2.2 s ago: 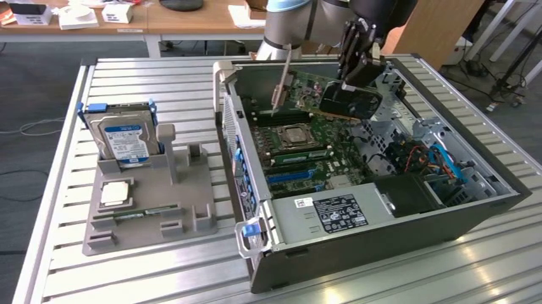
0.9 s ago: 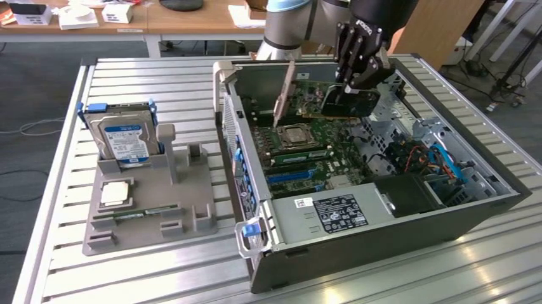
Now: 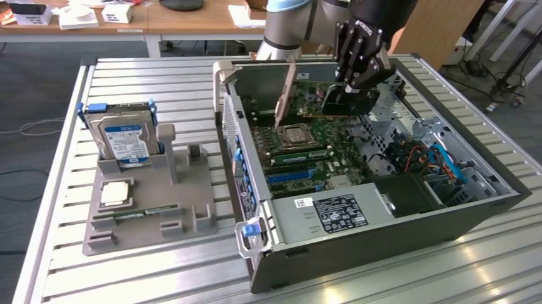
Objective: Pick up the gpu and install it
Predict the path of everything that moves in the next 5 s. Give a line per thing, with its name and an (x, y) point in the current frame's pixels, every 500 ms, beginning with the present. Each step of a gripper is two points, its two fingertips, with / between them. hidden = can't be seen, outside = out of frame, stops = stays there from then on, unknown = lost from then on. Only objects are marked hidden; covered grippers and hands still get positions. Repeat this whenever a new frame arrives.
green graphics card with black heatsink: (326, 99) (326, 99) (325, 99) (325, 100) (324, 101) (323, 103) (322, 104) (321, 105) (321, 107) (320, 110) (319, 112)
black robot gripper: (351, 92)/(351, 88) (351, 92)/(351, 88) (350, 93)/(349, 88) (349, 94)/(348, 89) (348, 95)/(347, 90) (346, 97)/(346, 92) (345, 98)/(344, 94) (344, 100)/(343, 96) (343, 102)/(342, 98) (341, 104)/(340, 100) (340, 107)/(339, 103)

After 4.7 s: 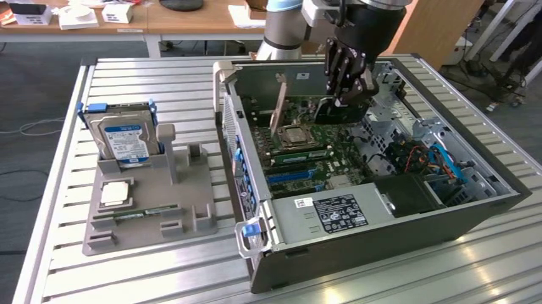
green graphics card with black heatsink: (319, 111) (318, 113) (317, 115) (316, 117) (315, 120) (313, 124) (312, 128) (311, 130) (310, 131) (308, 134) (307, 137)
black robot gripper: (340, 106)/(340, 101) (340, 108)/(339, 104) (339, 110)/(338, 106) (338, 113)/(337, 109) (336, 116)/(335, 112) (334, 120)/(334, 116) (333, 124)/(332, 120) (332, 126)/(331, 122) (331, 127)/(330, 123) (330, 130)/(329, 125) (328, 133)/(327, 129)

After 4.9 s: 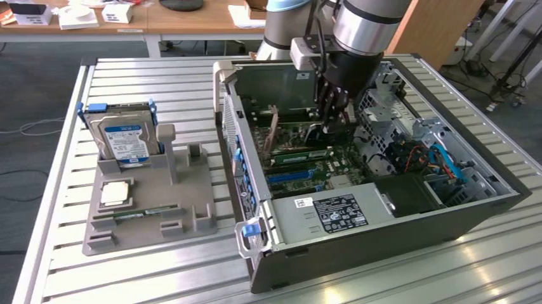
green graphics card with black heatsink: (307, 137) (306, 140) (305, 142) (304, 143) (303, 143) (303, 145) (302, 147) (301, 148) stops
black robot gripper: (329, 133)/(328, 128) (327, 136)/(326, 132) (326, 138)/(325, 134) (325, 139)/(324, 134) (324, 139)/(323, 135) (324, 141)/(323, 137) (323, 143)/(322, 139) (321, 144)/(320, 139) (320, 146)/(320, 141) stops

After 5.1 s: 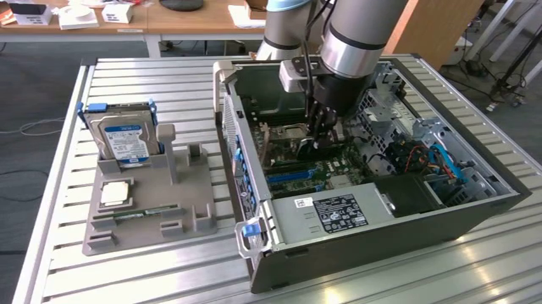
black robot gripper: (318, 148)/(318, 144) (318, 149)/(317, 145) (317, 150)/(316, 145) (316, 150)/(315, 146) (316, 151)/(315, 147) (315, 153)/(314, 149) (313, 153)/(313, 149) (312, 154)/(311, 150) stops

